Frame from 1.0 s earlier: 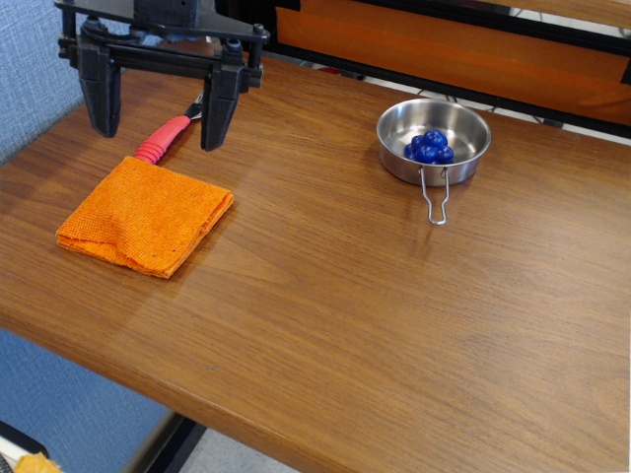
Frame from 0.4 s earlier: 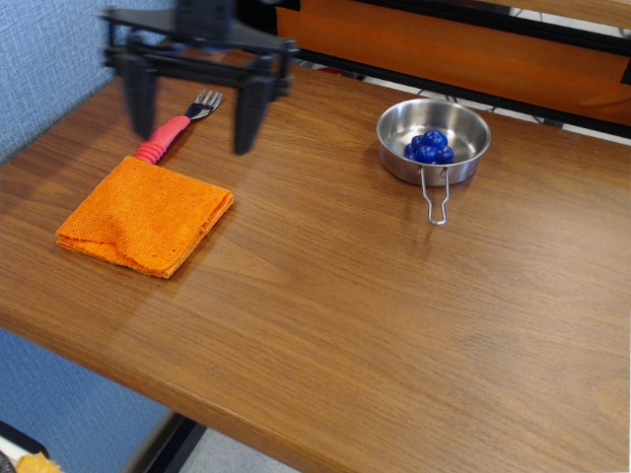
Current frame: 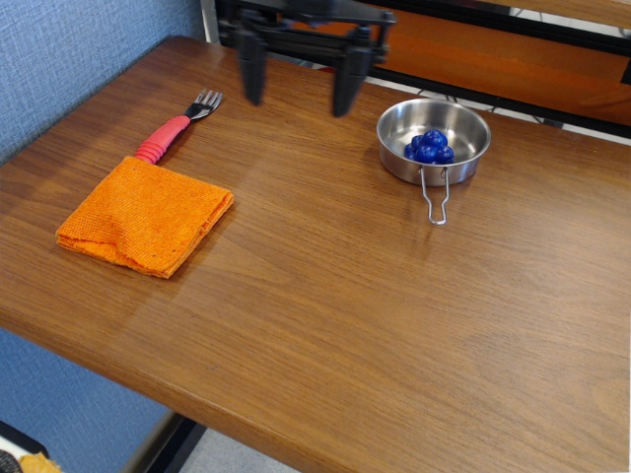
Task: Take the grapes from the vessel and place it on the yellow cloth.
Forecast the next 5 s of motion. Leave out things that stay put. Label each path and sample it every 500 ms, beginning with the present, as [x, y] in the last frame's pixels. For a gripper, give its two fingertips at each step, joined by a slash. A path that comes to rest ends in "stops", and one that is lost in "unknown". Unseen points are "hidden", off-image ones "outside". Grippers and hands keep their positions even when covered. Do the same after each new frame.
blue toy grapes: [429, 151] [429, 151] [429, 151] [429, 151] [424, 150] [423, 134] [423, 117] [341, 113] [258, 109] [186, 166] [135, 203]
black robot gripper: [254, 103]/[339, 115] [346, 109]/[420, 116] [393, 122]/[461, 132] [396, 135]/[462, 146] [388, 148]/[451, 159] [395, 132]/[450, 139] [402, 115]/[450, 120] [319, 110]/[368, 115] [237, 104]/[287, 110] [162, 166]/[213, 166] [111, 206]/[160, 199]

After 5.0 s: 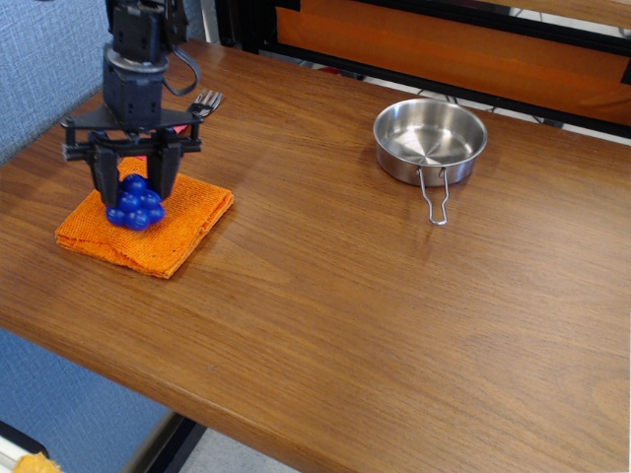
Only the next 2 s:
black robot gripper: [111, 206]/[160, 199] [95, 207]/[162, 197] [113, 147]/[190, 145] [244, 145]/[326, 154] [375, 143]/[462, 164]

